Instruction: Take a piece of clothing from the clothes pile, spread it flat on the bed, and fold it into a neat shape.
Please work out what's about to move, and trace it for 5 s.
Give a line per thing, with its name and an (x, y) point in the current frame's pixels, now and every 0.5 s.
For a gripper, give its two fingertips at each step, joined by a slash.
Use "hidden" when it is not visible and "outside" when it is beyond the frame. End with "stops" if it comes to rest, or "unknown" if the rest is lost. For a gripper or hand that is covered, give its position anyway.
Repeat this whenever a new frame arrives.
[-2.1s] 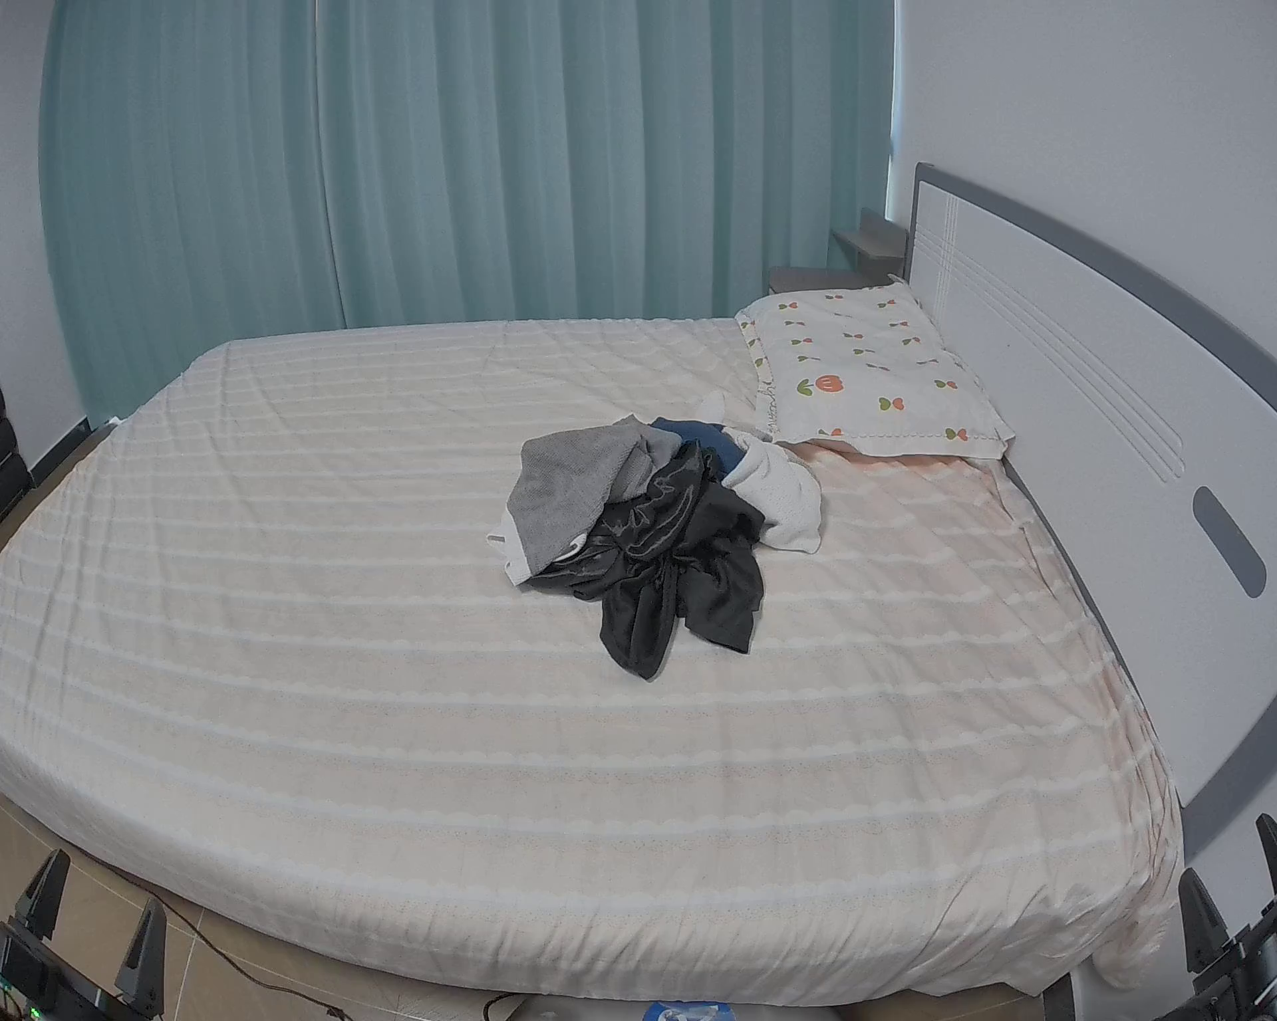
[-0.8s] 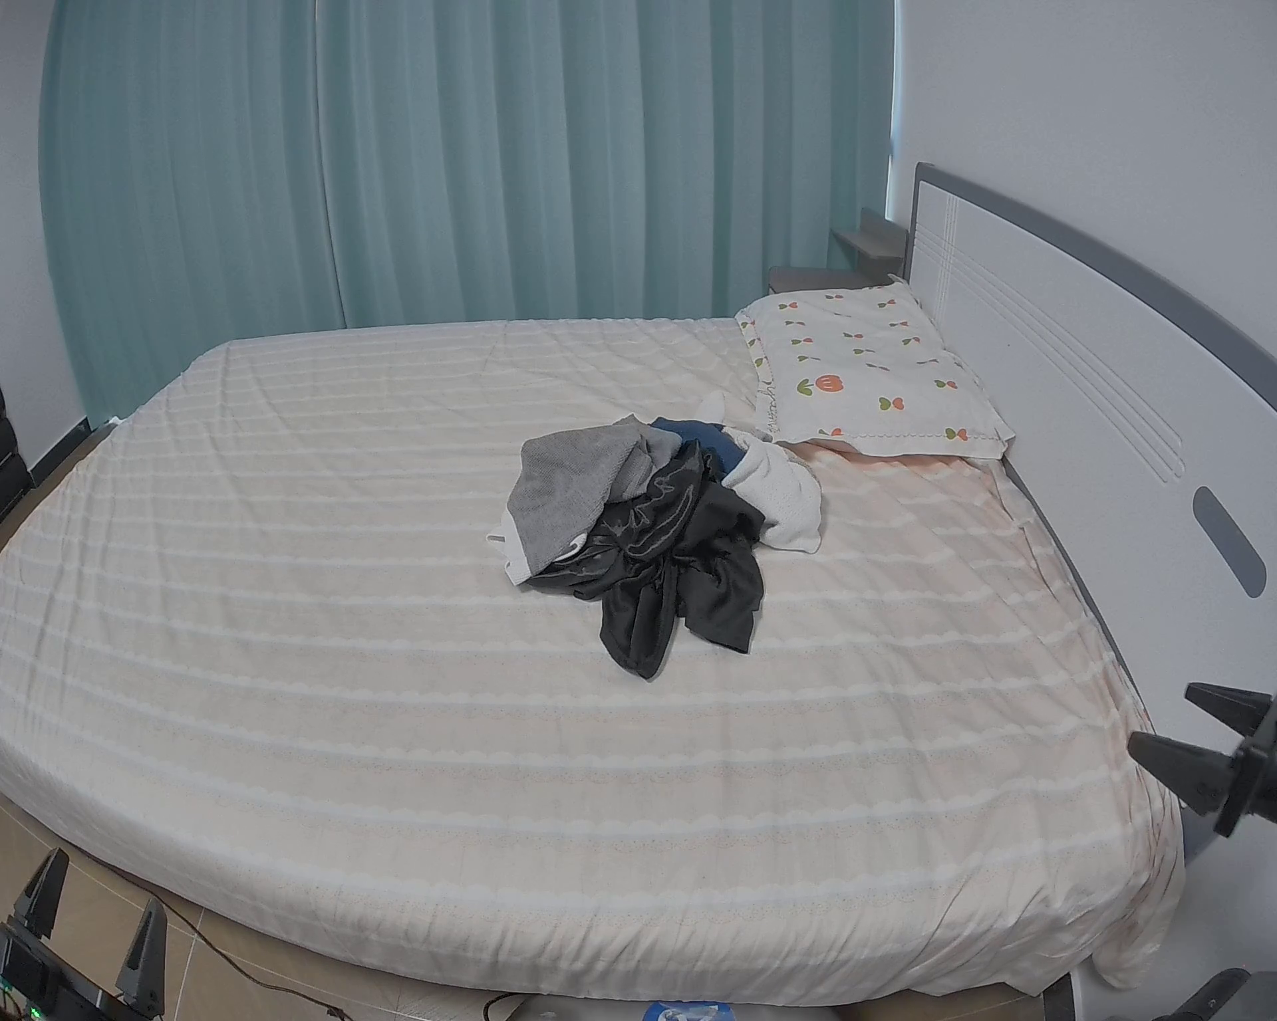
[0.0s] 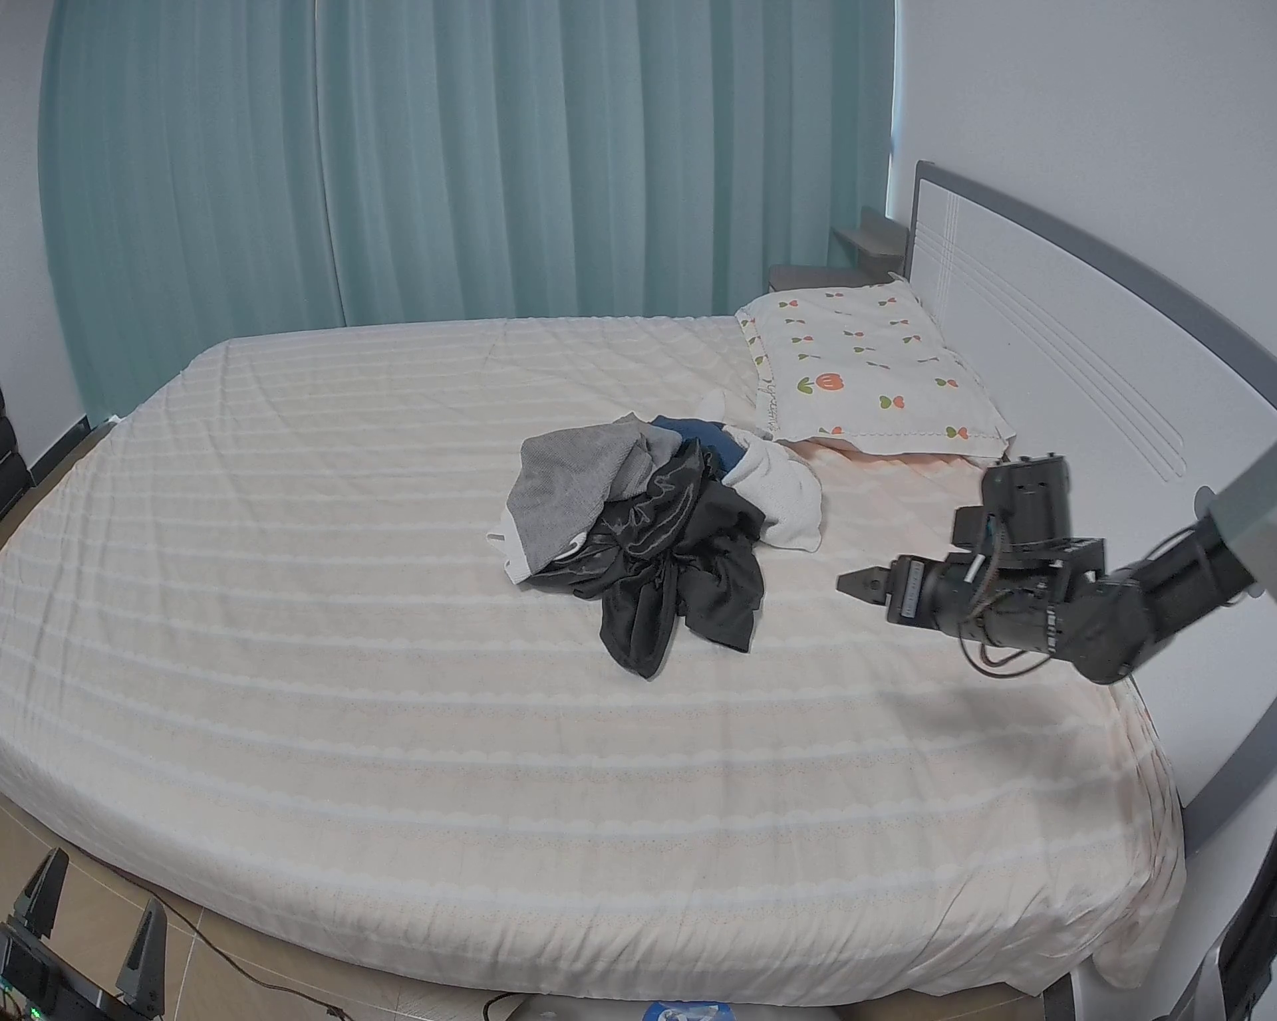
black T-shirt: (688, 576) (688, 576) (688, 576) (688, 576) (688, 576) (692, 582) (710, 606) (738, 655) (753, 690) (748, 690) (746, 677)
robot's left gripper: (63, 851)/(154, 901) (63, 851)/(154, 901) (63, 851)/(154, 901) (63, 851)/(154, 901) (63, 851)/(154, 901) (63, 851)/(154, 900) (63, 851)/(154, 901) (63, 851)/(154, 901) (65, 851)/(157, 903) (10, 780)/(83, 825) (128, 709)/(219, 748)
robot's right gripper: (836, 575)/(918, 592) (749, 541)/(827, 568) (725, 595)/(796, 625) (708, 615)/(777, 642) (738, 628)/(742, 630) (749, 643)/(753, 645) (775, 715)/(779, 716) (857, 825)/(862, 825) (898, 846)/(902, 846) (891, 829)/(895, 829) (907, 759)/(911, 760)

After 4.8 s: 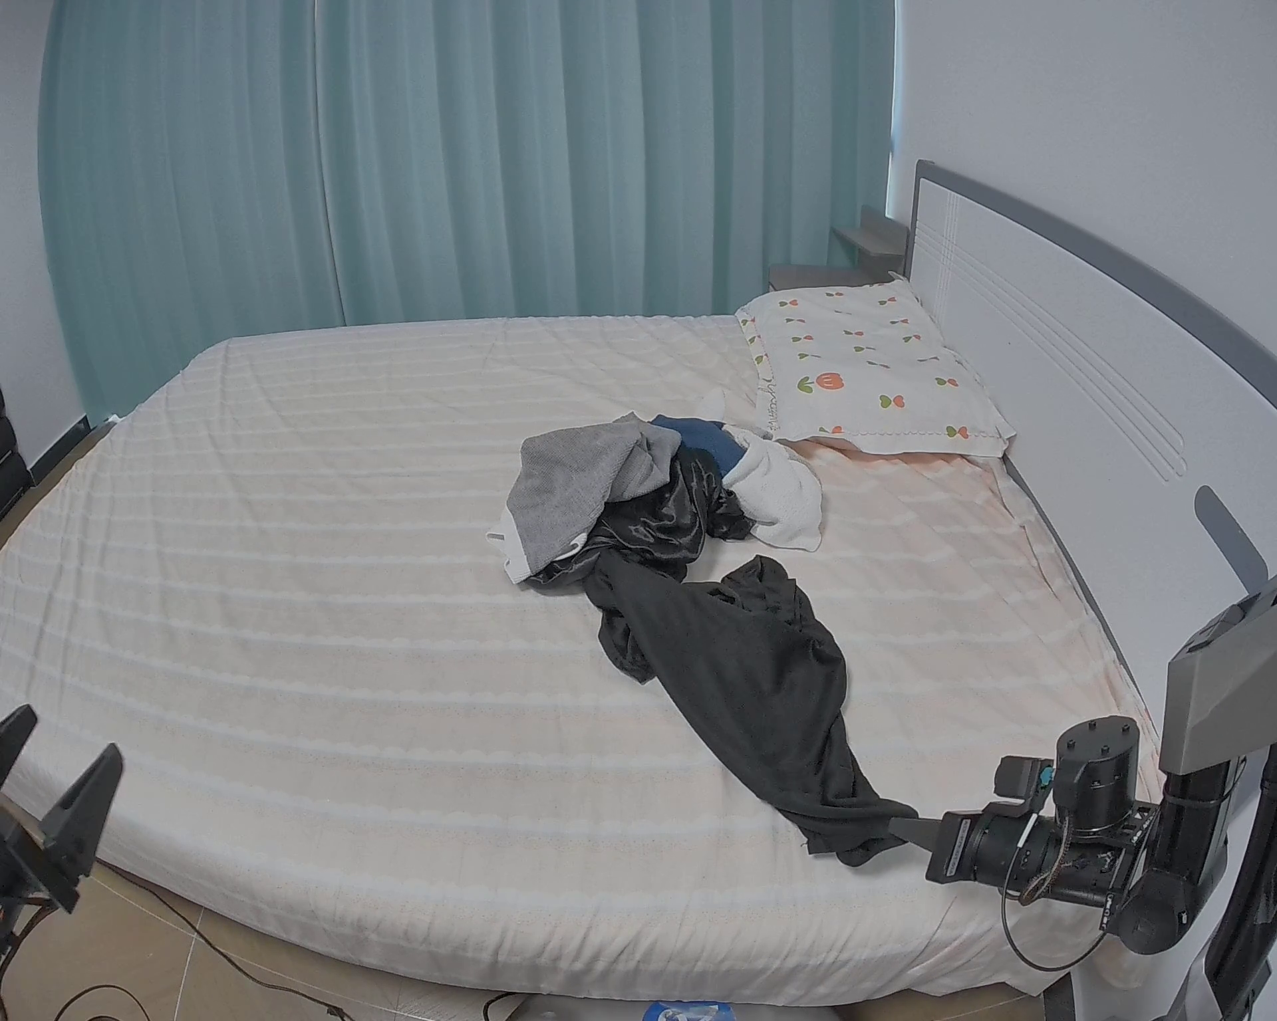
black T-shirt: (748, 690) (742, 658) (766, 584) (797, 602) (819, 618) (818, 617) (878, 572) (878, 626) (809, 698) (751, 718) (712, 724)
robot's left gripper: (45, 709)/(127, 749) (257, 700)/(360, 732) (492, 719)/(605, 748) (557, 687)/(669, 702) (570, 705)/(680, 720) (585, 707)/(698, 723) (596, 677)/(701, 667) (623, 726)/(643, 723) (585, 646)/(592, 644) (502, 522)/(510, 518) (476, 597)/(482, 593)
robot's right gripper: (898, 811)/(902, 811) (921, 657)/(924, 659) (925, 448)/(928, 452) (939, 348)/(940, 354) (939, 370)/(940, 376) (914, 388)/(915, 393) (1027, 230)/(1025, 239) (1022, 276)/(1022, 283) (919, 442)/(922, 446) (907, 387)/(911, 391) (916, 536)/(920, 538)

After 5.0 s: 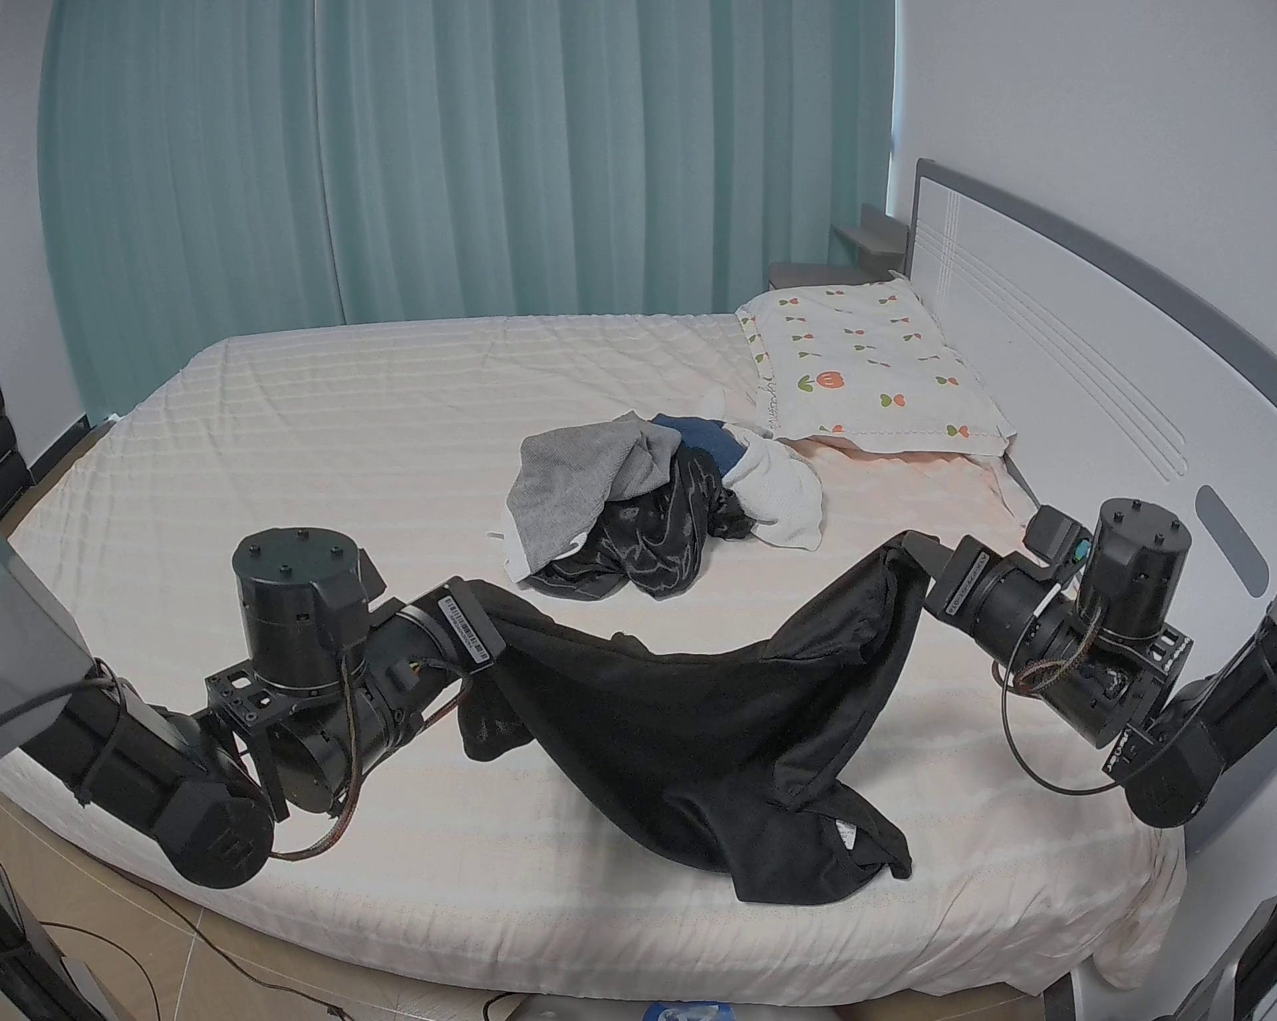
black T-shirt: (712, 724) (708, 734) (708, 734) (708, 720) (714, 711) (723, 707) (731, 704) (735, 702) stops
robot's left gripper: (476, 597)/(482, 593) (486, 636)/(492, 632) (496, 651)/(503, 648) (498, 653)/(504, 650) (494, 648)/(501, 645) (479, 621)/(486, 618) (469, 605)/(475, 601) (461, 601)/(467, 597) stops
robot's right gripper: (916, 536)/(920, 538) (911, 578)/(915, 581) (912, 580)/(916, 583) (911, 583)/(915, 586) (912, 584)/(916, 586) (914, 577)/(918, 579) (924, 551)/(929, 554) (934, 525)/(937, 528) stops

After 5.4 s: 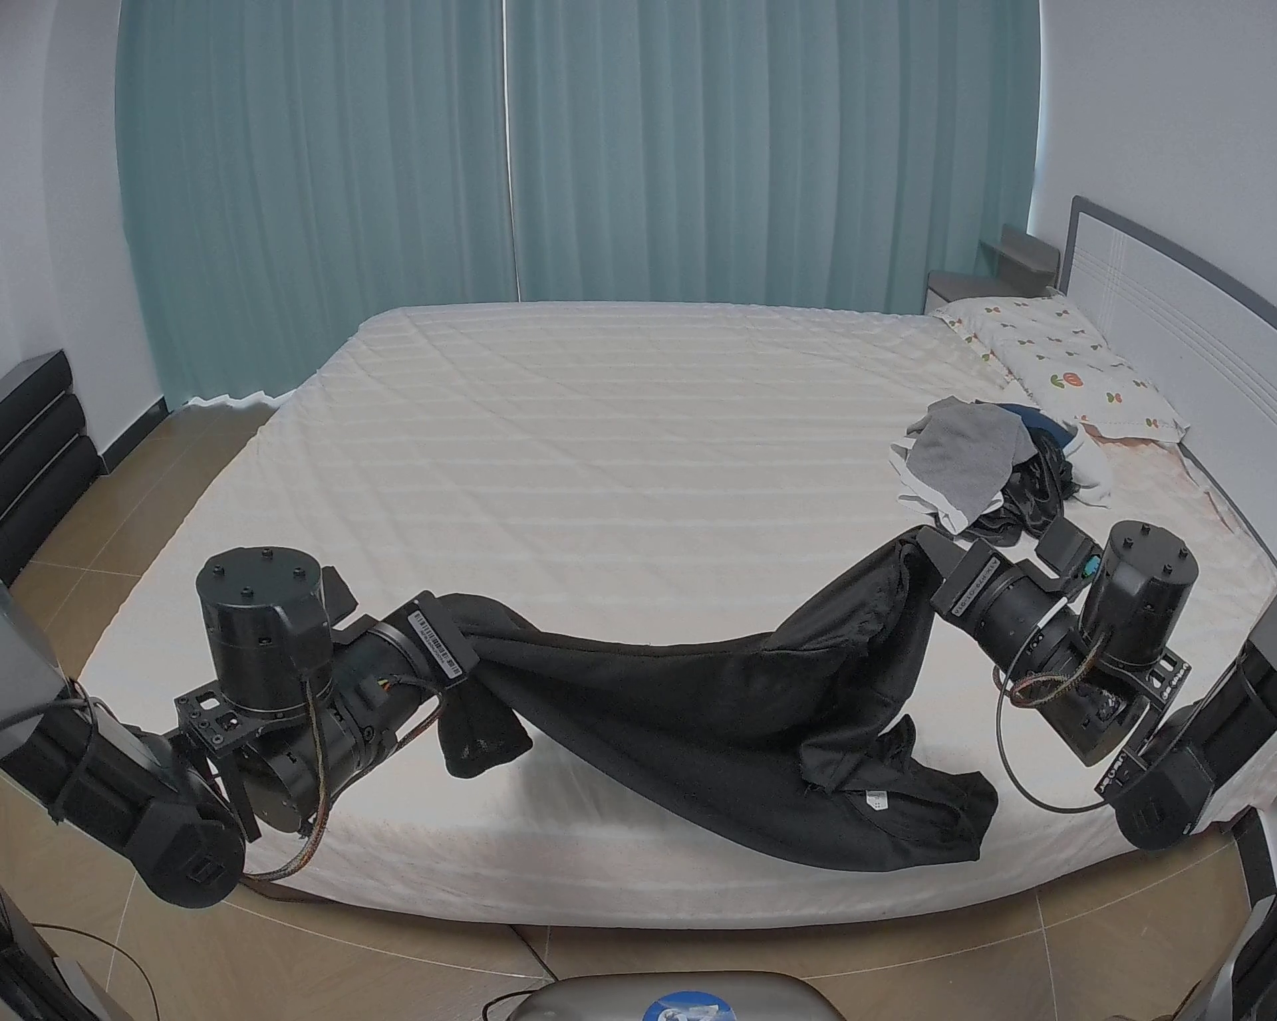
black T-shirt: (742, 712) (747, 695) (752, 679) (754, 567) (765, 504) (777, 534) (777, 588) (773, 636) (770, 685) (760, 734) (754, 760)
robot's left gripper: (458, 610)/(464, 606) (469, 626)/(476, 622) (460, 600)/(467, 595) (412, 421)/(419, 414) (419, 344)/(426, 337) (494, 427)/(501, 422) (516, 465)/(522, 460) (529, 511)/(535, 506) (548, 543)/(553, 539) (514, 602)/(584, 552) (469, 635)/(541, 596)
robot's right gripper: (932, 528)/(935, 531) (930, 537)/(933, 540) (958, 490)/(962, 493) (1103, 202)/(1105, 208) (1119, 122)/(1122, 128) (1068, 181)/(1071, 186) (1025, 248)/(1029, 253) (996, 296)/(999, 300) (967, 361)/(971, 364) (886, 462)/(951, 503) (891, 575)/(956, 606)

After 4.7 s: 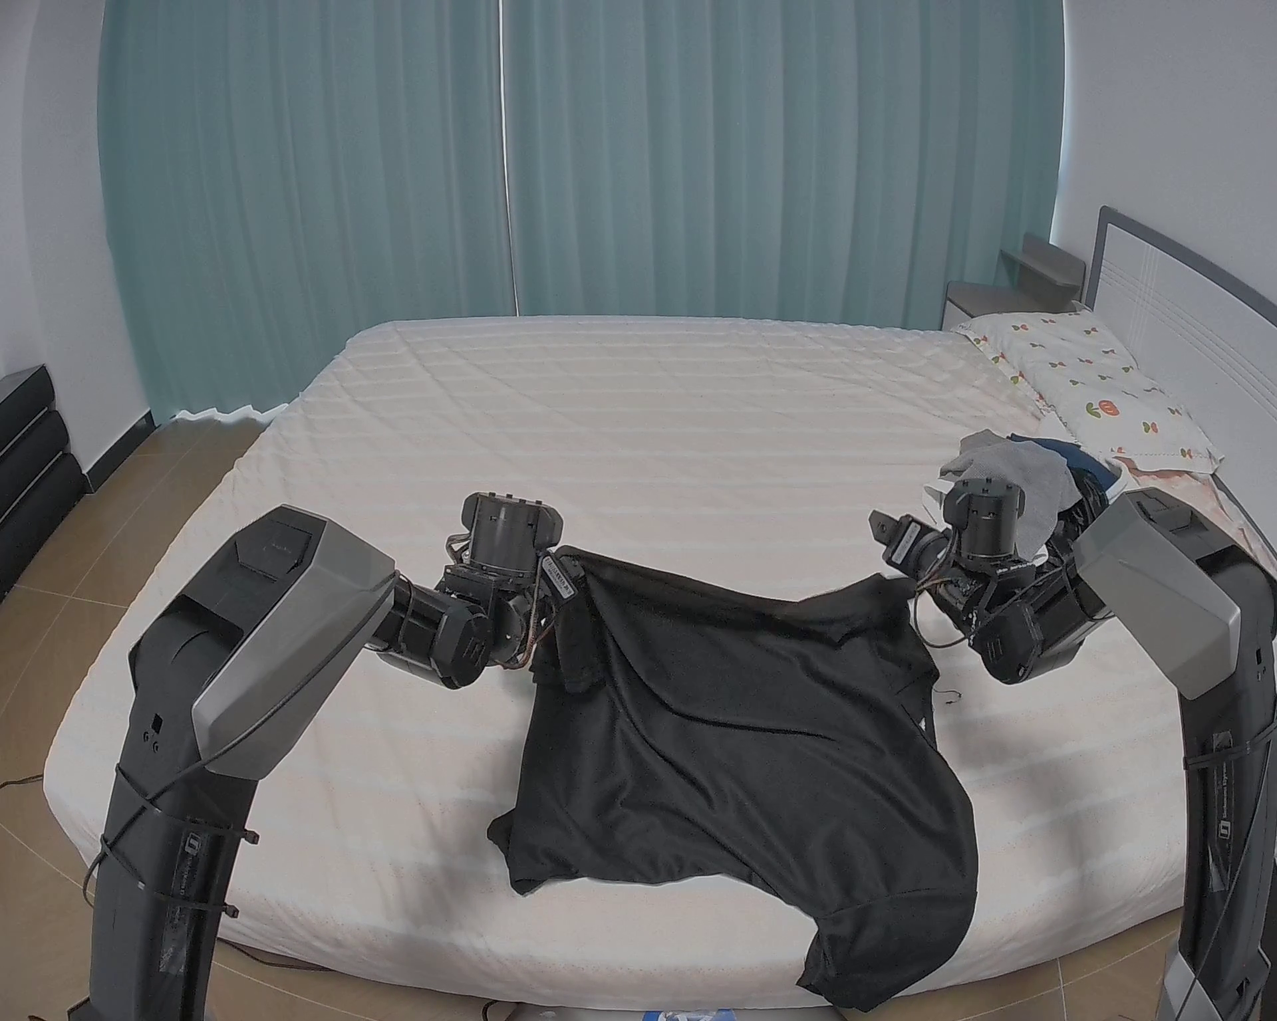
black T-shirt: (754, 754) (754, 764) (746, 764) (725, 754) (734, 770) (733, 770) (733, 770) (732, 770) (739, 766) (768, 750) (769, 748)
robot's left gripper: (493, 613)/(564, 566) (474, 653)/(548, 616) (447, 650)/(515, 600) (431, 664)/(494, 604) (414, 766)/(499, 735) (403, 763)/(491, 727) (422, 729)/(485, 658) (432, 729)/(481, 649) (436, 754)/(487, 675) (439, 771)/(497, 699) (448, 781)/(507, 711)
robot's right gripper: (884, 518)/(949, 554) (894, 600)/(959, 630) (899, 649)/(963, 678) (896, 687)/(961, 714) (882, 720)/(947, 744) (878, 697)/(941, 723) (873, 670)/(933, 701) (849, 650)/(903, 689) (904, 611)/(908, 614) (970, 561)/(973, 565) (987, 553)/(994, 562)

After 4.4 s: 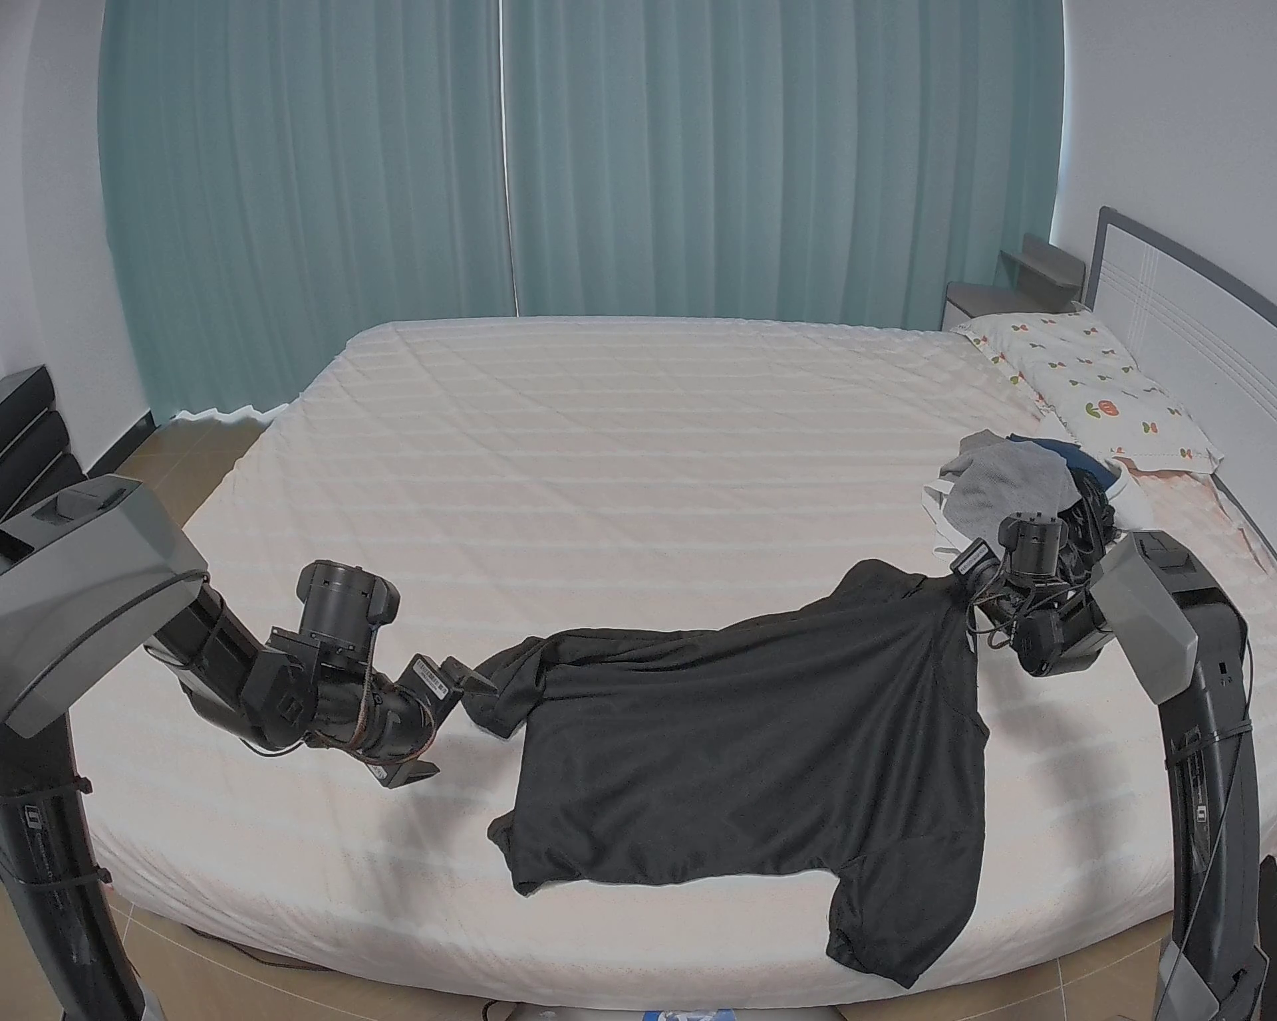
black T-shirt: (768, 750) (769, 748) (770, 747) (770, 746) (768, 720) (766, 699) (737, 698) (719, 703) stops
robot's left gripper: (437, 766)/(493, 692) (448, 779)/(507, 710) (449, 782)/(508, 712) (444, 776)/(503, 707) (456, 812)/(524, 744) (468, 831)/(535, 762) (475, 828)/(541, 758) (458, 825)/(522, 755) (448, 826)/(511, 755) (446, 828)/(509, 757) (438, 824)/(500, 754)
robot's right gripper: (968, 560)/(971, 564) (988, 557)/(991, 562) (967, 556)/(1010, 601) (960, 624)/(1012, 665) (966, 726)/(1018, 765) (962, 780)/(1011, 817) (937, 797)/(989, 832) (878, 797)/(938, 826) (861, 804)/(924, 831) (890, 807)/(901, 812) (936, 821)/(940, 823)

